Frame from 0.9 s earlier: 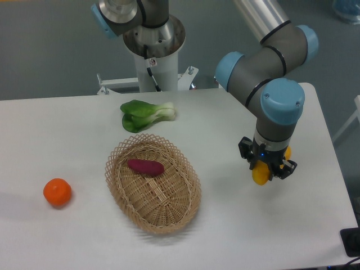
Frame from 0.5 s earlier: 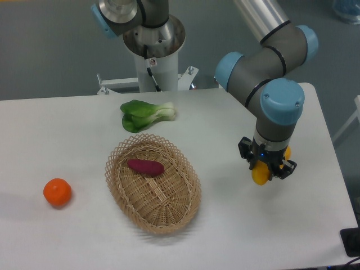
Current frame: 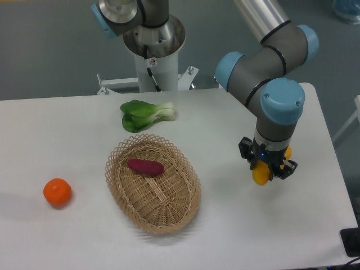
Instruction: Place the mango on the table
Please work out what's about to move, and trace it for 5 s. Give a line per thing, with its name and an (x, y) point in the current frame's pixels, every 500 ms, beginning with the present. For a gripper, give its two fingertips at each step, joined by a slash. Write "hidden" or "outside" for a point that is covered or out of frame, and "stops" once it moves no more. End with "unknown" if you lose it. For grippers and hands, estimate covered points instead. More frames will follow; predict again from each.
yellow mango: (272, 165) (267, 161) (257, 148) (245, 139) (238, 136) (231, 133) (228, 140) stops
gripper: (268, 175)/(257, 169) (262, 172)/(251, 165) (252, 159)/(243, 152) (239, 149)/(231, 143) (229, 143)/(222, 136) (224, 142)/(216, 132) (234, 149)/(216, 129) (259, 161)/(234, 144) (279, 167)/(252, 150) (294, 172)/(266, 153) (303, 176)/(274, 157)

